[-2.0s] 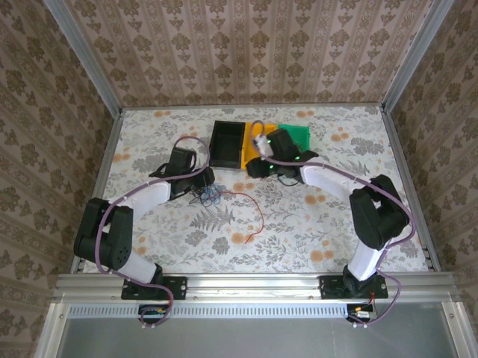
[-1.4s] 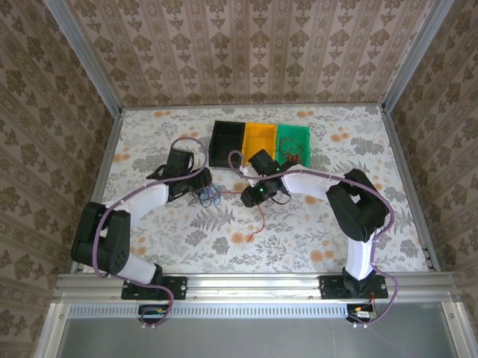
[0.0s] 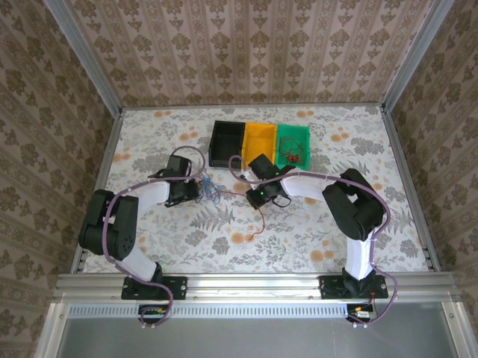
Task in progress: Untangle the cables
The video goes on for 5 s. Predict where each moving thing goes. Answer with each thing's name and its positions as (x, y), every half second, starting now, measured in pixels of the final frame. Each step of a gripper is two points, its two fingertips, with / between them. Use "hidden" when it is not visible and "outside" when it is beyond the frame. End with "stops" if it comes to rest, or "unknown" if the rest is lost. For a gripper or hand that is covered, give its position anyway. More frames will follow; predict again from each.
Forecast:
red cable: (245, 202) (243, 202) (242, 202) (242, 202) (251, 197) (278, 187) (289, 179) (282, 168) (270, 161) (257, 161) (252, 163)
blue cable: (210, 188) (211, 187) (213, 187) (214, 186) (216, 186) (223, 184) stops
robot's left gripper: (192, 194)/(194, 193) (195, 190)/(196, 190) (198, 189)/(198, 189) (200, 189)/(200, 189) (199, 188)/(199, 188) (192, 189)/(192, 189) (187, 190)/(187, 190) (188, 190)/(189, 190) (186, 185)/(203, 180) (190, 161)/(207, 157) (211, 154)/(226, 152)
robot's right gripper: (251, 201)/(252, 200) (252, 200)/(258, 196) (251, 205)/(257, 201) (247, 205)/(253, 201) (257, 201)/(257, 201) (311, 182)/(311, 182) (318, 177)/(318, 177) (303, 159)/(303, 159) (288, 153)/(288, 153) (277, 157)/(277, 157) (267, 161)/(267, 161)

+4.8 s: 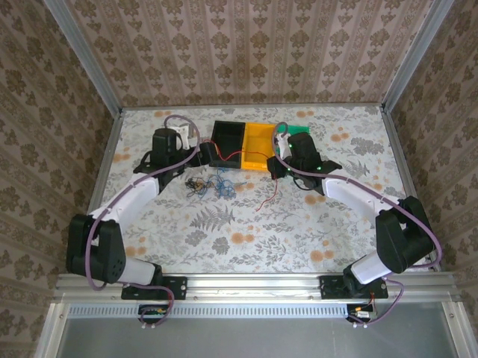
red cable: (251, 162) (253, 167) (253, 170) (250, 170) (247, 168) (246, 164) (254, 160) (263, 159) (283, 140) (281, 133) (278, 129)
robot's left gripper: (199, 152)/(215, 149) (222, 157)/(236, 155) (238, 158)/(248, 157) (243, 159)/(246, 158) (243, 158)/(243, 158) (244, 158)/(245, 158) (241, 158)/(241, 158) (241, 158)/(241, 158) (246, 175)/(246, 175) (255, 169)/(262, 171) (266, 165)/(273, 168)
robot's right gripper: (269, 162)/(269, 162) (264, 160)/(264, 159) (252, 159)/(252, 159) (249, 158)/(249, 158) (248, 158)/(248, 158) (237, 167)/(241, 165) (249, 160)/(249, 160) (265, 158)/(265, 158) (285, 141)/(286, 141) (281, 133)/(281, 133) (275, 121)/(276, 121)

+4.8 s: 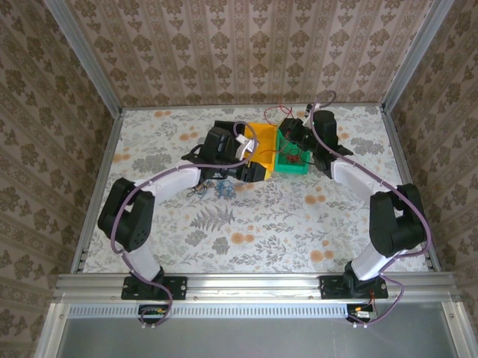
red cable: (280, 129) (273, 130) (266, 131) (265, 132) (284, 131) (287, 142) (289, 147) (290, 146) stops
robot's left gripper: (263, 173)/(269, 176) (268, 146)/(274, 147) (262, 143)/(262, 143) (257, 142)/(258, 142) (223, 142)/(227, 140) (216, 145)/(220, 144) (220, 148)/(225, 146) (219, 151)/(225, 149) (201, 171)/(209, 168) (199, 175)/(207, 173) (199, 178)/(207, 175)
robot's right gripper: (280, 124)/(280, 124) (267, 121)/(268, 121) (264, 132)/(265, 132) (262, 141)/(263, 141) (285, 136)/(286, 136) (294, 144)/(294, 144) (292, 134)/(303, 137) (272, 153)/(283, 153) (230, 183)/(239, 177) (234, 189)/(242, 183) (236, 183)/(239, 182)

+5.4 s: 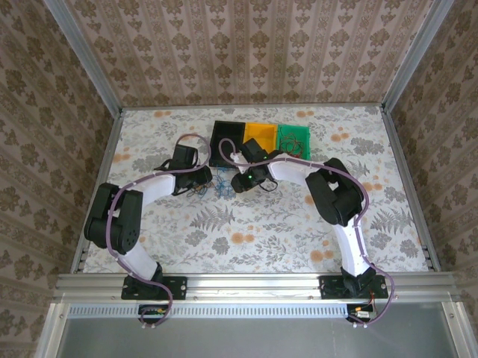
blue cable: (226, 183) (226, 183) (234, 173) (249, 148) (253, 130) (281, 111) (264, 108) (258, 119) (259, 133) (259, 148) (259, 151)
robot's right gripper: (235, 188)/(241, 184) (239, 187)/(239, 187) (255, 161)/(255, 161) (271, 123)/(271, 123) (284, 95)/(284, 95) (298, 77)/(298, 77) (293, 80)/(293, 80) (271, 101)/(271, 101) (266, 120)/(266, 120) (260, 126)/(270, 125) (223, 182)/(232, 178)

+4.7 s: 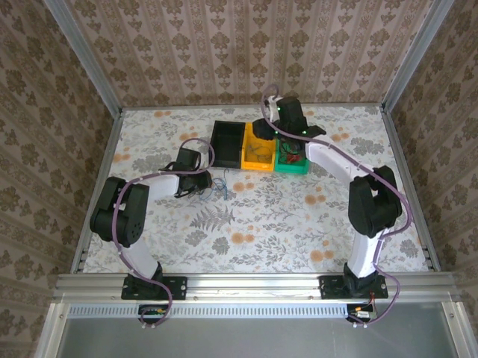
blue cable: (215, 189) (218, 189) (228, 181) (282, 125) (272, 108) (259, 132) (260, 146) (258, 148) hidden (259, 146) (259, 146)
long black cable: (210, 185) (210, 185) (210, 185) (212, 186) (212, 186) (212, 186) (212, 186) (213, 188) (211, 191) (214, 188) (228, 173)
robot's left gripper: (200, 183)/(208, 181) (201, 183)/(208, 182) (200, 184)/(208, 183) (200, 184)/(208, 183) (200, 185)/(208, 183) (200, 185)/(209, 183) (200, 184)/(209, 183) (201, 185)/(210, 183) (192, 181)/(206, 178) (182, 193)/(196, 189) (185, 192)/(188, 191)
robot's right gripper: (255, 126)/(264, 124) (225, 190)/(234, 186) (236, 190)/(236, 190) (297, 125)/(297, 125) (294, 98)/(294, 98) (272, 117)/(272, 117) (271, 133)/(271, 133) (264, 133)/(275, 132) (224, 178)/(233, 173) (220, 186)/(225, 184) (235, 176)/(235, 176)

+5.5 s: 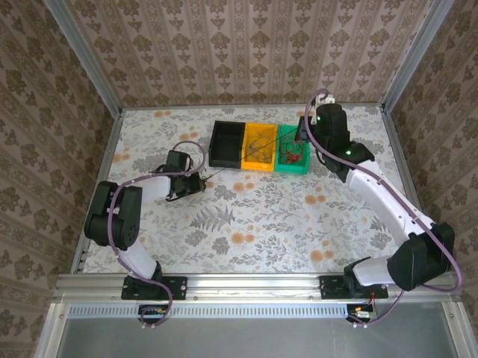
long black cable: (243, 157) (264, 153) (291, 139) (316, 166) (314, 169) (305, 160) (278, 128) (244, 123) (232, 121) (235, 114) (231, 133)
small black cable bundle: (203, 184) (211, 183) (205, 181) (199, 173) hidden hidden (200, 167) stops
robot's left gripper: (197, 187)/(198, 186) (195, 187)/(203, 184) (192, 187)/(193, 187) (192, 167)/(192, 167) (208, 138)/(219, 135) (201, 134)/(214, 130) (183, 168)/(196, 162) stops
robot's right gripper: (305, 119)/(305, 119) (338, 100)/(338, 100) (349, 104)/(349, 104) (336, 116)/(336, 116) (326, 125)/(326, 125) (298, 119)/(298, 119) (292, 69)/(292, 69) (246, 64)/(246, 64) (241, 40)/(241, 40) (241, 36)/(241, 36) (234, 70)/(234, 70)

